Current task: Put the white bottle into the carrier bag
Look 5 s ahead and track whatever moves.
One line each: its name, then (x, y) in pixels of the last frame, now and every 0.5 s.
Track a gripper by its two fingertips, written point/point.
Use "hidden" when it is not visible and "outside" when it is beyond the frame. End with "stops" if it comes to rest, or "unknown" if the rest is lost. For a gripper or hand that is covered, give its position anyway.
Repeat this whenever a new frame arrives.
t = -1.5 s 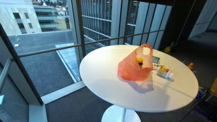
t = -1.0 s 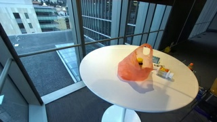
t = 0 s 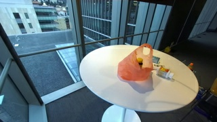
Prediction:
gripper: outside (211, 34)/(204, 38) (209, 36)/(202, 40) (206, 41)/(199, 45) (195, 49)/(187, 53) (185, 57)/(178, 61) (181, 63)/(174, 67) (180, 65)/(173, 69) (177, 65)/(170, 69) (174, 68)/(167, 72) (171, 69)/(164, 73)

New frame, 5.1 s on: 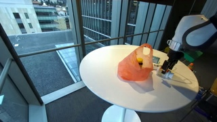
white bottle: (165, 73) (165, 72) (166, 70) (167, 64) (165, 59) (158, 59) (151, 62) (143, 63) (138, 65) (135, 69) hidden
gripper: (170, 70)/(163, 74) (167, 72)/(163, 75) (167, 69)/(163, 72) (170, 63)/(166, 66) (168, 57)/(164, 61) (161, 58)/(158, 62) (153, 61)/(149, 65) (145, 62)/(141, 65) (140, 65)/(137, 68) (141, 65)/(136, 70) (141, 61)/(135, 67)

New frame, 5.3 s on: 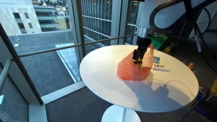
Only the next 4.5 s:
gripper: (141, 59)/(135, 64) (142, 56)/(136, 61) (143, 56)/(137, 61) (143, 57)/(137, 62) (142, 59)/(136, 63) (142, 59)/(136, 64) (142, 60)/(136, 65) (142, 58)/(135, 63) (143, 49)/(136, 53) (156, 46)/(149, 50)

